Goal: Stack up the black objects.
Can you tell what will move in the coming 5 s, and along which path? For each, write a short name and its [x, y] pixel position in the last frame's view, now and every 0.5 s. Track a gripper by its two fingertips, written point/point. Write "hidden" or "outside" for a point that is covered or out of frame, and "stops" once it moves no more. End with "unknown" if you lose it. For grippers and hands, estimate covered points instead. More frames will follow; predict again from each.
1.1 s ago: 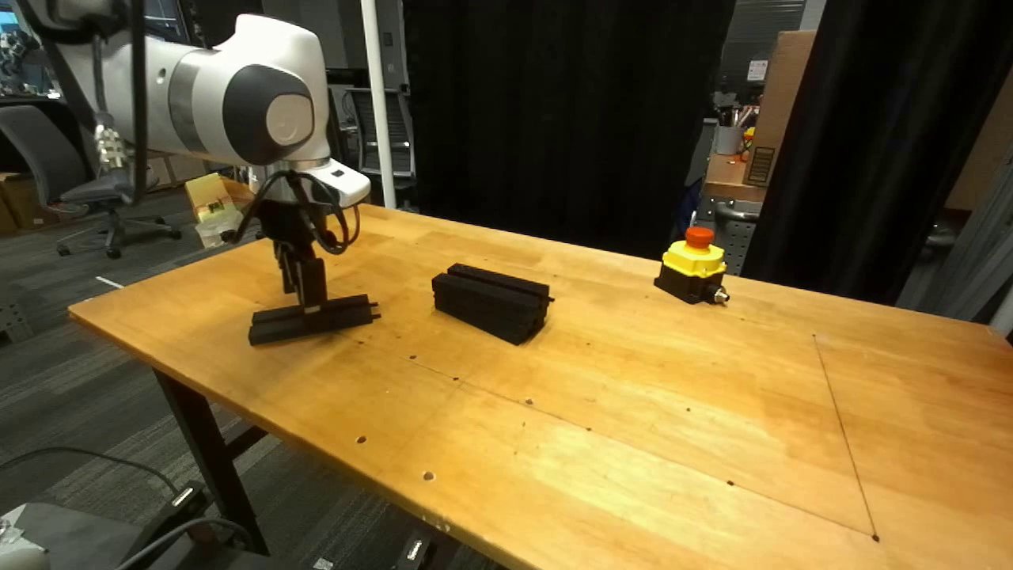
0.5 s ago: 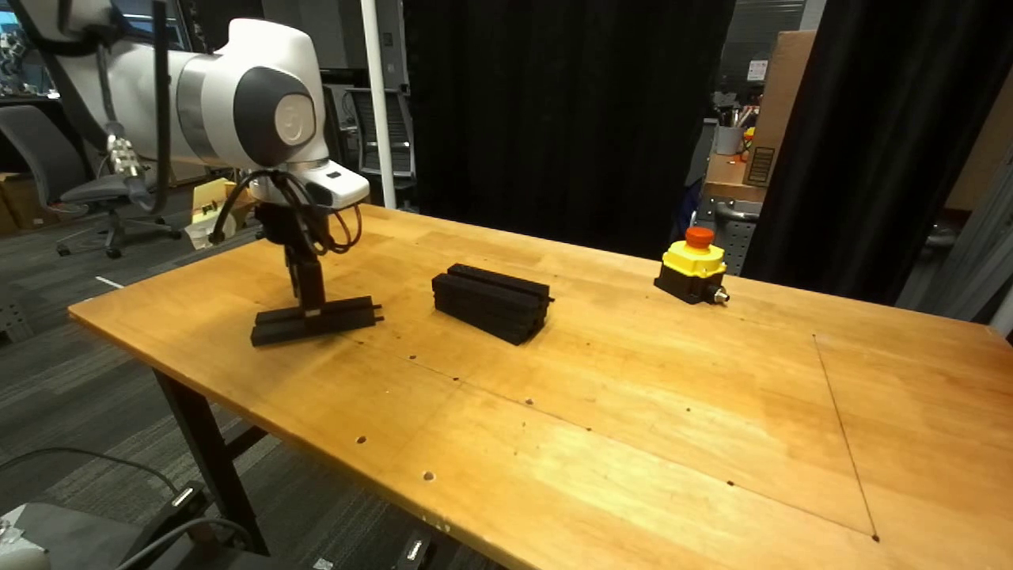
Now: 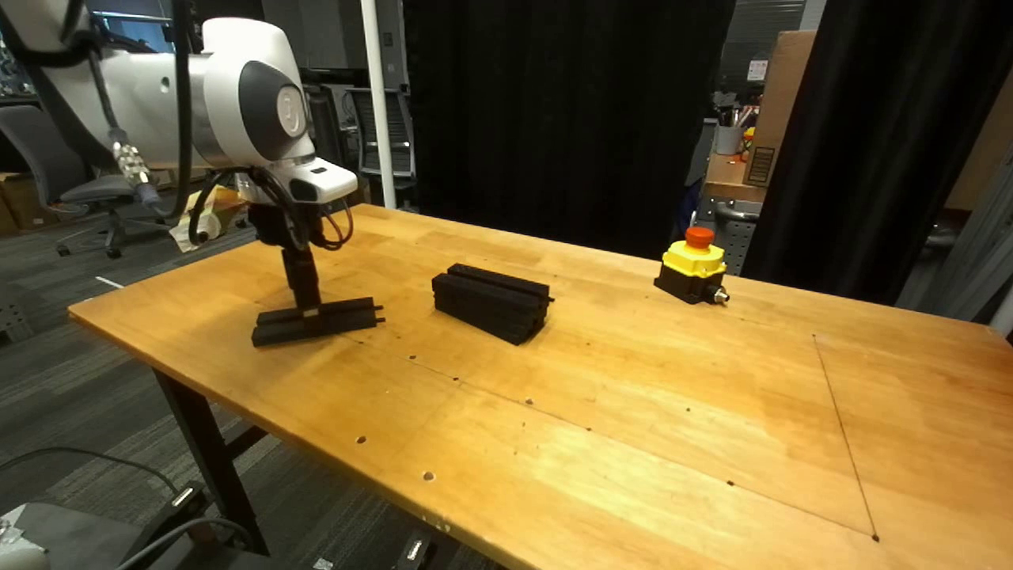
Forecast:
black grooved block with pegs: [317, 321] [317, 321] [317, 321] [317, 321] [318, 320] [361, 289] [403, 259] [441, 237] [460, 248] [478, 259] [494, 270]
gripper: [315, 326]/[306, 298] [314, 327]/[307, 299] [317, 330]/[309, 301] [320, 333]/[313, 306] [322, 332]/[317, 308] [320, 288]/[316, 264] [393, 253]/[397, 228] [433, 247]/[447, 221] [443, 264]/[462, 239] [468, 277]/[487, 253] [486, 280]/[504, 256]

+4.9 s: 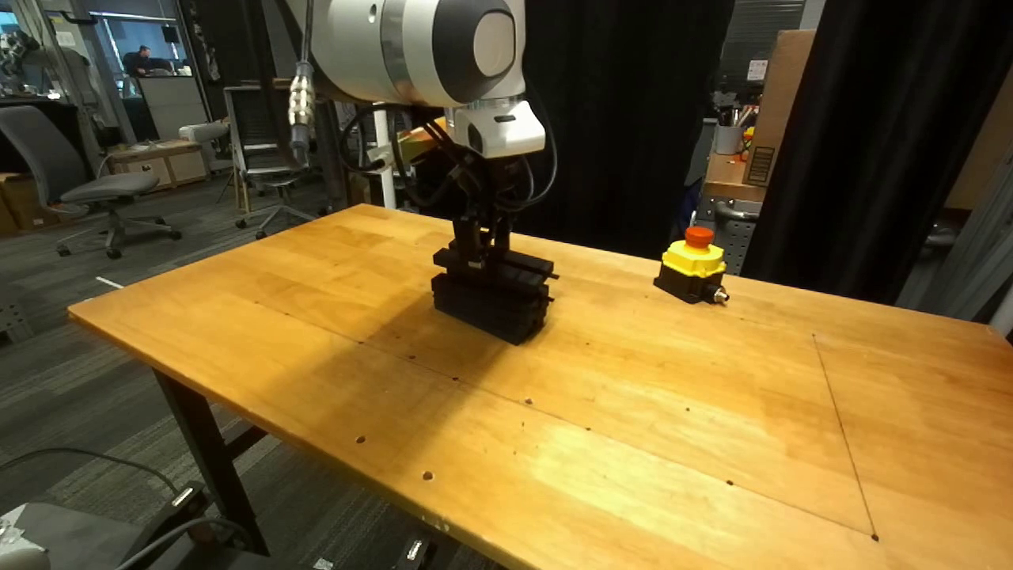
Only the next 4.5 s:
gripper: [483, 279]/[501, 255] [488, 286]/[506, 262] [490, 288]/[507, 264] [486, 290]/[503, 267] [482, 290]/[503, 261] [480, 273]/[490, 244] [433, 189]/[421, 169] [290, 139]/[264, 138] [244, 168]/[192, 159] [257, 146]/[190, 133]

